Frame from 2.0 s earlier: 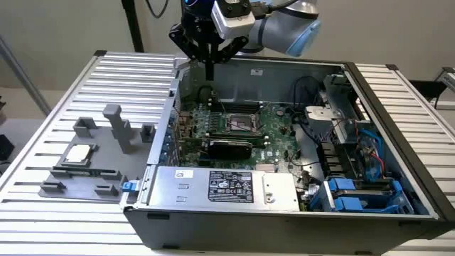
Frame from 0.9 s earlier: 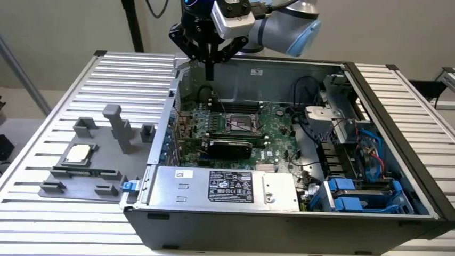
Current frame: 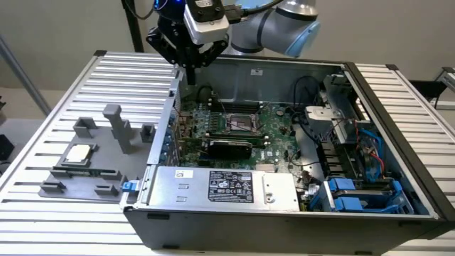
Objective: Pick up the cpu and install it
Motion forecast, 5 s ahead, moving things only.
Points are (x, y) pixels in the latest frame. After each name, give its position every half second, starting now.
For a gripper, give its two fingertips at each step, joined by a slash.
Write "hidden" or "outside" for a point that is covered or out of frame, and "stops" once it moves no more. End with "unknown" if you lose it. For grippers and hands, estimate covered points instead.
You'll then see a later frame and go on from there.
gripper: (192, 83)/(192, 83) (180, 85)/(179, 85) (166, 86)/(166, 86) (153, 86)/(153, 86) (141, 86)/(140, 86) (128, 87)/(127, 87) (115, 88)/(115, 87) (103, 89)/(103, 89) (92, 92)/(91, 92) (80, 95)/(80, 95) (69, 98)/(69, 98)

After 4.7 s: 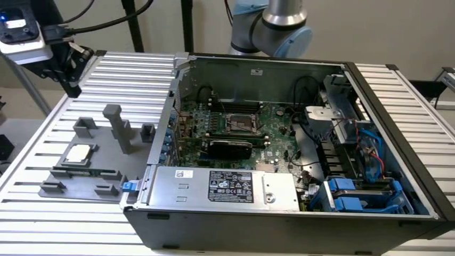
gripper: (76, 96)/(75, 96) (65, 100)/(65, 100) (54, 102)/(54, 102) (51, 103)/(50, 103) (51, 103)/(50, 103) (51, 103)/(50, 103) (54, 103)/(47, 102) (59, 103)/(41, 102) (64, 102)/(34, 100) (69, 103)/(31, 100) (71, 106)/(32, 103)

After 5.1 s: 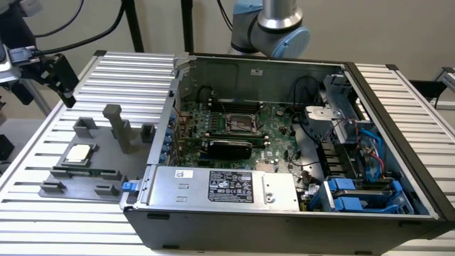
gripper: (72, 107)/(32, 104) (74, 110)/(35, 108) (75, 113)/(37, 111) (77, 116)/(39, 114) (79, 120)/(41, 118) (80, 123)/(43, 121) (82, 126)/(45, 124) (83, 129)/(47, 127) (85, 133)/(49, 130) (86, 136)/(51, 134) (88, 138)/(53, 136)

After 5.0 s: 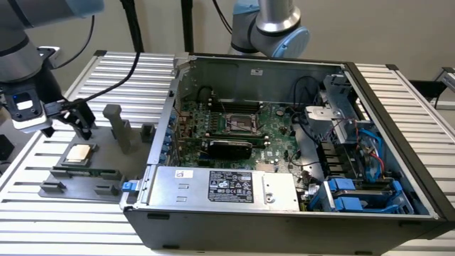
gripper: (88, 138)/(53, 136) (89, 141)/(55, 139) (91, 144)/(57, 142) (92, 146)/(58, 145) (93, 149)/(60, 147) (94, 152)/(61, 150) (94, 154)/(62, 152) (94, 155)/(62, 152) (93, 155)/(64, 153) (92, 156)/(66, 153) (91, 156)/(68, 154)

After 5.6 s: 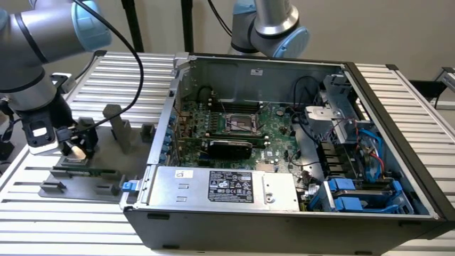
silver square CPU: (78, 153) (78, 153) (78, 153) (78, 153) (78, 152) (75, 148) (72, 142) (69, 135) (66, 129) (66, 121) (69, 114)
gripper: (91, 156)/(69, 154) (91, 156)/(69, 154) (90, 156)/(71, 155) (90, 156)/(71, 155) (89, 155)/(70, 154) (87, 152)/(68, 150) (83, 145)/(64, 143) (80, 138)/(60, 136) (78, 130)/(57, 129) (78, 123)/(56, 121) (80, 115)/(58, 113)

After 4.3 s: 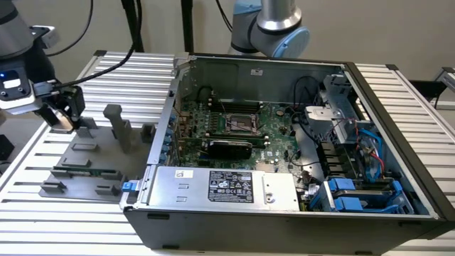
silver square CPU: (65, 124) (68, 117) (71, 109) (74, 101) (82, 95) (92, 90) (103, 85) (115, 83) (128, 82) (141, 81) (154, 81)
gripper: (78, 126)/(56, 124) (79, 118)/(57, 116) (82, 110)/(60, 108) (90, 103)/(67, 101) (100, 96)/(76, 94) (111, 91)/(87, 89) (123, 88)/(98, 86) (135, 86)/(111, 84) (148, 85)/(123, 83) (160, 85)/(136, 83) (173, 84)/(149, 83)

